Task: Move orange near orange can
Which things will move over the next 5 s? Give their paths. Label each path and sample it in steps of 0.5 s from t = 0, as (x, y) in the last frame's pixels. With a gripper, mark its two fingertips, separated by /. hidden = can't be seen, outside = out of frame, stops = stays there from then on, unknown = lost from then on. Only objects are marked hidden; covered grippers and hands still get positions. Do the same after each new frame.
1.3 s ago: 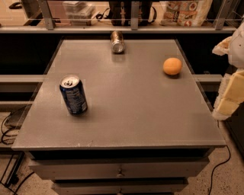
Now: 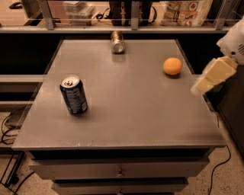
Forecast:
orange fruit: (173, 66) (173, 66) (173, 66) (173, 66) (173, 66) (173, 66) (167, 67) (161, 66) (159, 62) (155, 55) (147, 45)
robot gripper with yellow fingers: (196, 92)/(197, 86) (184, 86)/(186, 81) (172, 80)/(174, 75) (166, 78)/(168, 74) (159, 77)/(162, 73) (156, 79)/(160, 72) (156, 76)/(159, 69) (158, 72)/(159, 64) (156, 68)/(157, 60) (152, 61)/(152, 53) (143, 50)/(144, 43)

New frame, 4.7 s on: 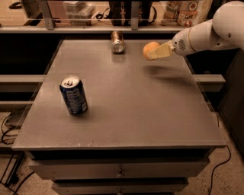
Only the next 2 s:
orange fruit: (152, 51) (145, 45) (138, 44) (134, 46) (132, 47)
robot gripper with yellow fingers: (149, 56)/(149, 49) (141, 50)/(142, 43) (135, 49)/(135, 42) (130, 50)/(130, 44) (129, 50)/(130, 44)

